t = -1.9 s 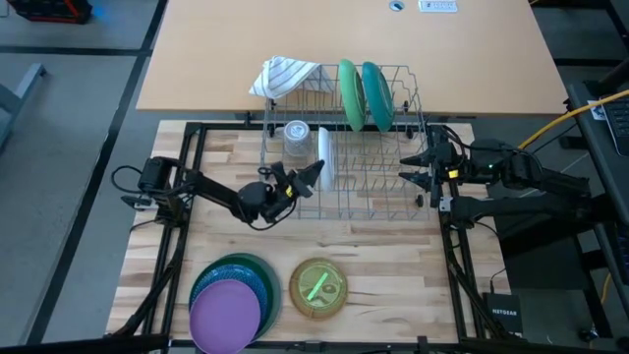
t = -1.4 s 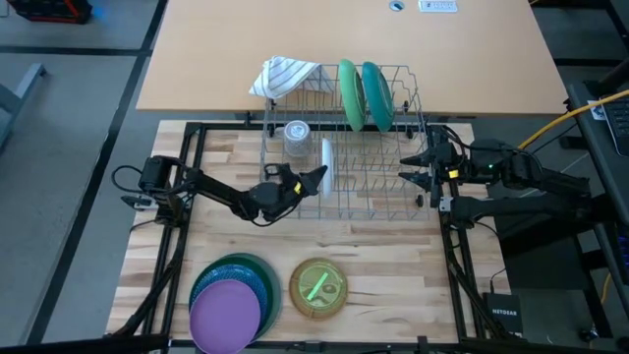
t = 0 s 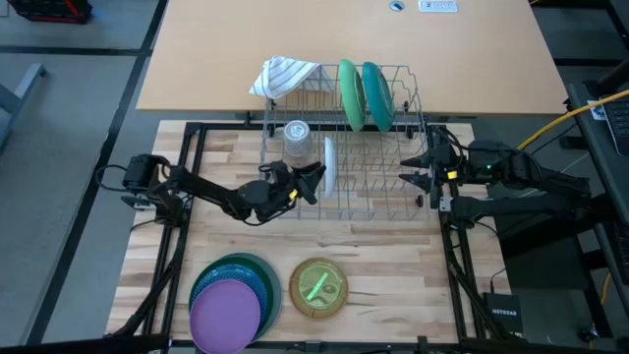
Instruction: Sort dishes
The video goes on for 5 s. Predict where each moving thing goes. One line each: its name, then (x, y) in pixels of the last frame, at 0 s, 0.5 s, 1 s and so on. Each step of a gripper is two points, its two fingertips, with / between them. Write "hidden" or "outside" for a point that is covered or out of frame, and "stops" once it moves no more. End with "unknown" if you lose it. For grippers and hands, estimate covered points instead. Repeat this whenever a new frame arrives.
translucent green plate: (319, 287) (319, 287) (319, 287) (319, 287) (319, 287) (319, 287) (319, 287) (319, 286) (319, 285) (323, 284) (331, 277)
purple plate: (225, 317) (225, 317) (225, 317) (225, 317) (225, 316) (224, 310) (223, 305) stops
robot's left gripper: (321, 165)/(326, 168) (325, 224)/(327, 234) (318, 268)/(317, 280) (310, 292)/(307, 303) (305, 296)/(300, 306) (300, 293)/(296, 301) (301, 292)/(297, 298) (301, 293)/(296, 299) (303, 293)/(299, 298) (306, 298)/(306, 298) (321, 295)/(321, 295)
robot's right gripper: (398, 176)/(400, 164) (395, 186)/(395, 175) (390, 194)/(391, 186) stops

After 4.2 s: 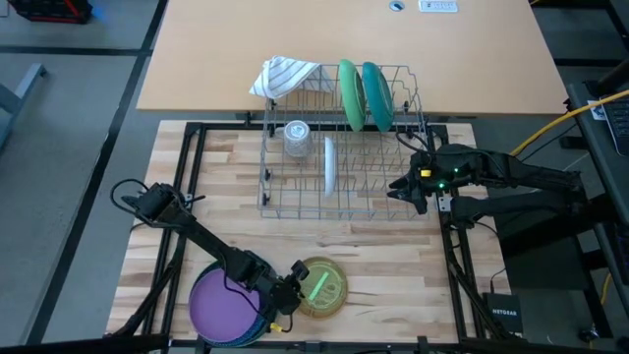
translucent green plate: (320, 285) (325, 284) (336, 271) (330, 236) (321, 200) (312, 165) (304, 165) (301, 170) stops
robot's left gripper: (306, 296)/(303, 299) (311, 300)/(311, 300) (325, 290)/(325, 290) (322, 258)/(322, 258) (311, 205)/(311, 205) (311, 176)/(311, 176) (304, 168)/(304, 168) (299, 171)/(299, 171) (297, 171)/(300, 171) (297, 168)/(301, 170) (312, 210)/(313, 217)
robot's right gripper: (388, 195)/(390, 187) (388, 195)/(390, 187) (388, 194)/(389, 186) (385, 180)/(387, 170) (385, 166)/(388, 155) (385, 169)/(389, 157) (386, 170)/(389, 158) (386, 170)/(389, 158) (386, 170)/(389, 158) (386, 171)/(389, 159) (386, 180)/(388, 170)

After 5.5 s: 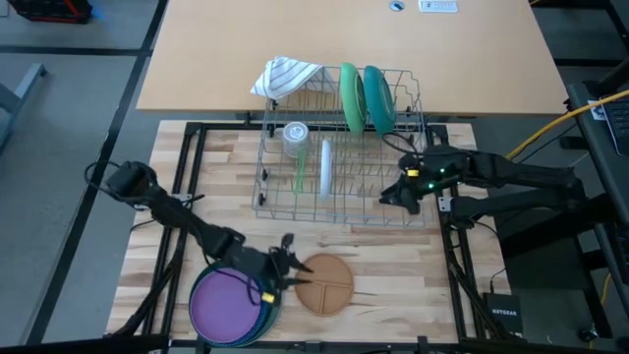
brown divided plate: (324, 284) (324, 284) (324, 284) (324, 284) (324, 284) (325, 282) (326, 278) (344, 280) (357, 268) (349, 228) (323, 184)
robot's left gripper: (314, 273)/(312, 282) (313, 304)/(309, 311) (310, 305)/(306, 312) (309, 301)/(305, 307) (306, 302)/(301, 308) (308, 298)/(304, 302) (309, 301)/(309, 301) (331, 310)/(331, 311) (354, 305)/(354, 305) (349, 264)/(349, 264) (326, 204)/(326, 204)
robot's right gripper: (380, 201)/(382, 195) (367, 209)/(373, 206) (363, 215)/(369, 212) (363, 215)/(369, 212) (363, 215)/(369, 212) (363, 215)/(369, 212) (363, 215)/(369, 212) (362, 210)/(366, 206) (394, 185)/(394, 179) (413, 168)/(412, 161) (411, 172)/(411, 164)

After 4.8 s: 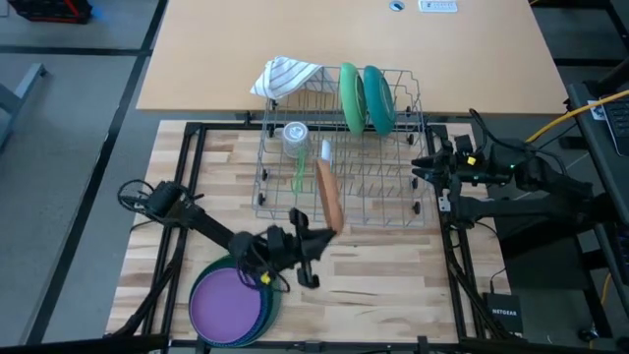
brown divided plate: (329, 197) (313, 164) (315, 161) stops
robot's left gripper: (335, 230)/(335, 230) (312, 183)/(312, 183) (316, 168)/(316, 168) (318, 169)/(318, 169) (318, 170)/(318, 170) (318, 171)/(318, 171) (318, 171)/(318, 171) (319, 171)/(319, 171) (318, 171)/(318, 171) (319, 172)/(319, 174) (318, 175)/(321, 181)
robot's right gripper: (411, 171)/(411, 163) (411, 174)/(411, 166) (410, 176)/(411, 168) (410, 178)/(411, 170) (410, 177)/(411, 169) (361, 173)/(363, 164) (326, 171)/(330, 162) (324, 169)/(328, 160) (326, 159)/(332, 150) stops

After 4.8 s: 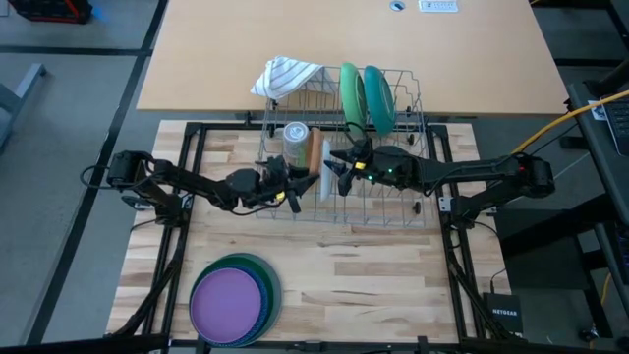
brown divided plate: (313, 157) (313, 159) (312, 160) (309, 161) (309, 167) (309, 173) (309, 176) (308, 169) stops
robot's left gripper: (318, 171)/(320, 176) (319, 181)/(321, 188) (317, 180)/(319, 187) (310, 183)/(313, 190) (310, 183)/(313, 189) (310, 193)/(312, 199) (309, 189)/(313, 200) (307, 166)/(312, 176) (310, 173)/(314, 183) (307, 175)/(312, 185) (302, 171)/(309, 186)
robot's right gripper: (325, 161)/(331, 152) (324, 160)/(330, 151) (317, 159)/(323, 151) (316, 158)/(321, 150) (310, 153)/(315, 145) stops

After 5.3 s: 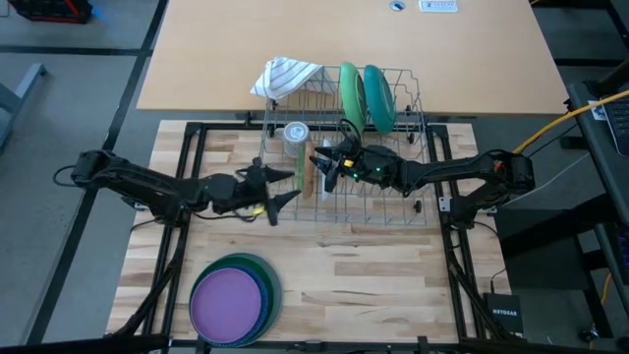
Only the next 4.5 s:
robot's left gripper: (296, 175)/(301, 191) (266, 257)/(262, 274) (239, 308)/(236, 322) (225, 320)/(222, 331) (222, 310)/(220, 318) stops
robot's right gripper: (309, 158)/(315, 149) (308, 216)/(309, 204) (317, 260)/(316, 251) (302, 275)/(304, 269) (283, 280)/(288, 273) (282, 281)/(289, 273) (283, 280)/(291, 273) (279, 294)/(287, 289) (280, 303)/(288, 299) (281, 299)/(289, 296)

